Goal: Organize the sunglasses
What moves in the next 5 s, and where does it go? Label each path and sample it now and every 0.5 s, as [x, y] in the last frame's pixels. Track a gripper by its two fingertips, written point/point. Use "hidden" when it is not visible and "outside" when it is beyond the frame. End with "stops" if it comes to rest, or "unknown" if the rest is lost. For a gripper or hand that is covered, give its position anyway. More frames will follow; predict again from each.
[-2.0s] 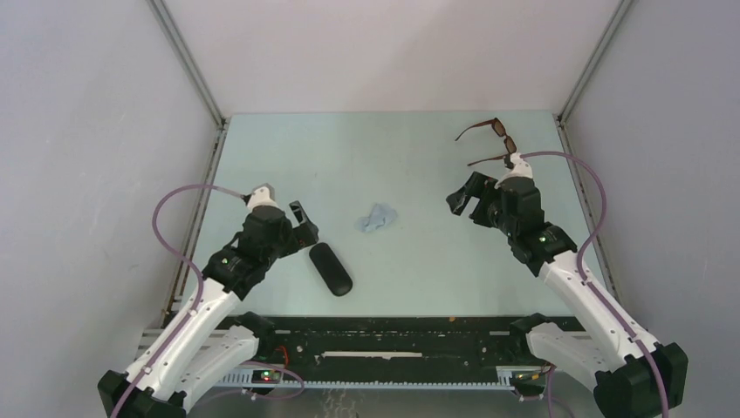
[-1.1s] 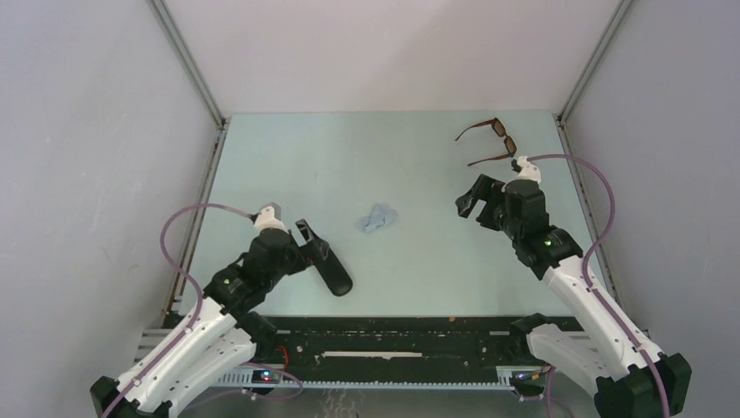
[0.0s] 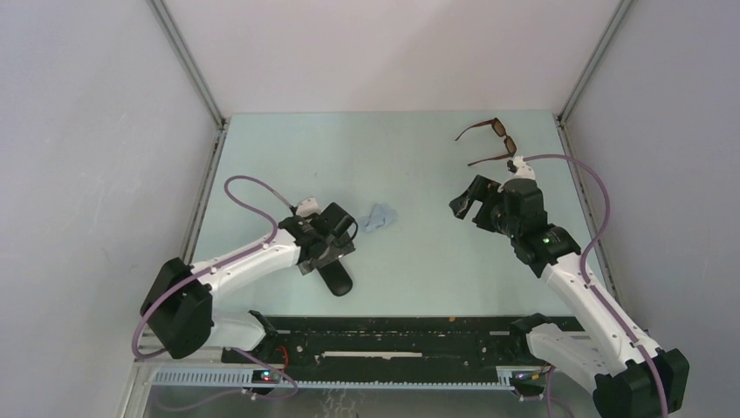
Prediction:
black glasses case with tan lining: [331, 269] [331, 269] [331, 269] [331, 269] [331, 269] [331, 269] [331, 269] [342, 264] [368, 249] [385, 225] [386, 213]
robot's left gripper: [315, 264]/[344, 250] [321, 268]/[347, 255] [317, 263]/[348, 253] [289, 252]/[317, 235] [261, 250]/[287, 229] [257, 254]/[284, 233] [256, 258]/[283, 236] [257, 260]/[284, 239] [280, 249]/[303, 230] [334, 220]/[351, 207] [361, 206]/[371, 196]
robot's right gripper: [453, 203]/[480, 213] [453, 204]/[480, 213] [451, 205]/[477, 214] [393, 233]/[421, 227] [338, 269]/[365, 253] [327, 273]/[353, 257] [322, 271]/[345, 259] [326, 272]/[344, 262] [368, 228]/[385, 227] [390, 215]/[399, 224] [382, 208]/[385, 218]

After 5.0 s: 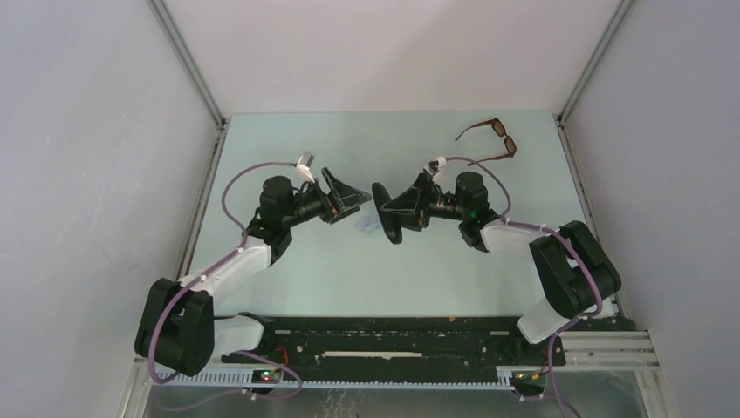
black glasses case with tan lining: [386, 212] [383, 214] [381, 211] [381, 209] [380, 208] [380, 209] [382, 207] [386, 198] [389, 197] [391, 205] [390, 210]
robot's left gripper: [360, 207]/[370, 196] [371, 203]/[378, 189] [373, 198]/[378, 184] [373, 196]/[376, 186] [373, 196]/[376, 185] [376, 199]/[379, 189] [376, 196]/[378, 186] [371, 182]/[371, 182] [370, 192]/[369, 185] [371, 209]/[375, 196] [383, 209]/[387, 196]
robot's right gripper: [382, 208]/[386, 219] [378, 209]/[380, 220] [377, 206]/[378, 218] [377, 202]/[376, 215] [377, 202]/[376, 215] [377, 203]/[377, 216] [382, 198]/[379, 213] [388, 186]/[382, 203] [391, 186]/[386, 202] [390, 200]/[389, 211] [388, 205]/[387, 215]

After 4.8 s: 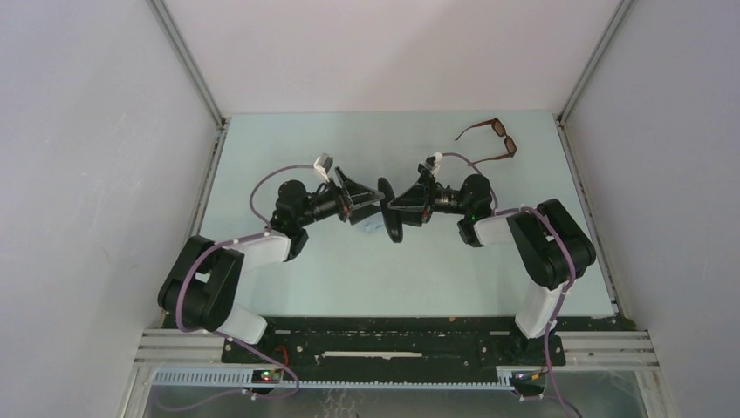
black glasses case with tan lining: [390, 210] [390, 210] [389, 209] [386, 202] [384, 203] [382, 206] [380, 202] [381, 193] stops
robot's left gripper: [380, 208]/[384, 195] [384, 207]/[387, 196] [385, 202]/[387, 193] [381, 195]/[382, 185] [380, 198]/[381, 187] [377, 200]/[380, 190] [374, 199]/[377, 189] [369, 191]/[371, 183] [369, 189]/[368, 183] [368, 193]/[366, 188] [367, 194]/[366, 190]
robot's right gripper: [388, 204]/[387, 214] [388, 205]/[386, 215] [387, 205]/[384, 215] [399, 207]/[395, 223] [392, 202]/[388, 217] [383, 203]/[381, 214] [383, 199]/[379, 213] [389, 184]/[382, 201] stops

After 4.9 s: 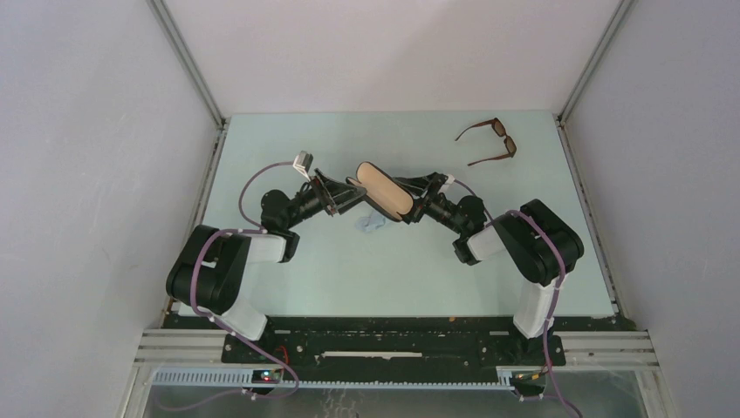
black glasses case with tan lining: [382, 192] [383, 192] [384, 192] [385, 194] [382, 205] [377, 190] [366, 175] [346, 178] [339, 188] stops
robot's left gripper: [367, 194]/[366, 190] [367, 197]/[367, 192] [368, 201]/[368, 197] [370, 201]/[370, 198] [370, 200]/[370, 198] [366, 178]/[367, 176] [350, 179]/[351, 177] [330, 195]/[331, 193] [323, 209]/[326, 199] [315, 217]/[320, 192] [284, 226]/[298, 203]
robot's right gripper: [391, 180]/[383, 197] [391, 180]/[383, 197] [395, 178]/[387, 195] [402, 173]/[390, 198] [441, 175]/[427, 200] [456, 191]/[451, 215] [466, 211]/[474, 232] [465, 220]/[477, 241] [463, 222]/[475, 242] [419, 217]/[442, 227] [362, 218]/[375, 217]

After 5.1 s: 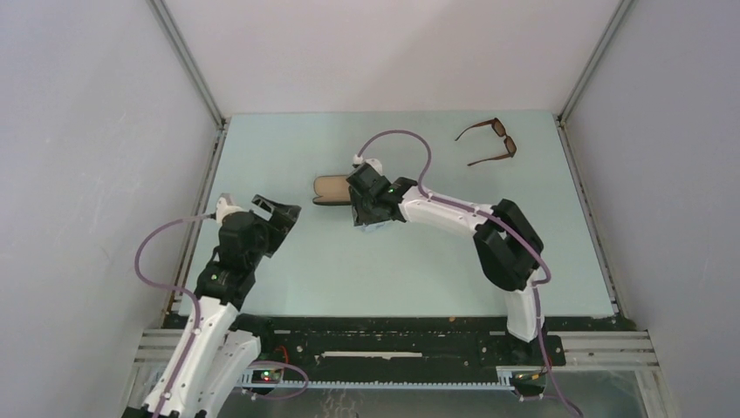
light blue cleaning cloth: [377, 217] [377, 217] [376, 219] [388, 234] [395, 256] [396, 256] stops
robot's left gripper: [281, 230]/[297, 207] [278, 239]/[295, 217] [279, 240]/[296, 219] [282, 243]/[300, 221] [302, 248]/[324, 230] [310, 249]/[331, 233] [315, 252]/[333, 238] stops
robot's right gripper: [359, 219]/[373, 217] [363, 219]/[370, 217] [370, 223]/[372, 223] [389, 237]/[389, 237] [394, 259]/[409, 256] [383, 245]/[392, 244] [391, 236]/[399, 236] [389, 236]/[389, 236] [379, 229]/[390, 227] [389, 249]/[389, 249] [408, 239]/[408, 239]

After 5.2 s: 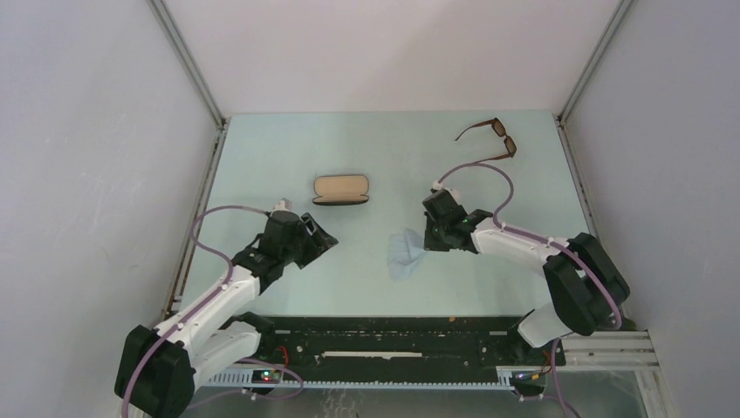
light blue cleaning cloth: [406, 254] [415, 256] [422, 257] [422, 257] [422, 257] [422, 257] [422, 257] [422, 257] [422, 257] [421, 249] [419, 227]
robot's left gripper: [320, 252]/[335, 241] [338, 248]/[358, 239] [383, 240]/[400, 238] [389, 244]/[401, 243] [398, 244]/[398, 244] [400, 244]/[400, 244] [400, 237]/[400, 237] [388, 242]/[402, 241] [399, 243]/[403, 242] [405, 239]/[405, 239] [410, 222]/[410, 222]
robot's right gripper: [427, 246]/[427, 246] [439, 250]/[439, 250] [453, 244]/[460, 247] [452, 246]/[459, 248] [442, 236]/[451, 238] [437, 236]/[437, 236] [434, 235]/[434, 235] [435, 233]/[435, 233] [435, 233]/[435, 233] [437, 227]/[437, 227] [443, 226]/[443, 226]

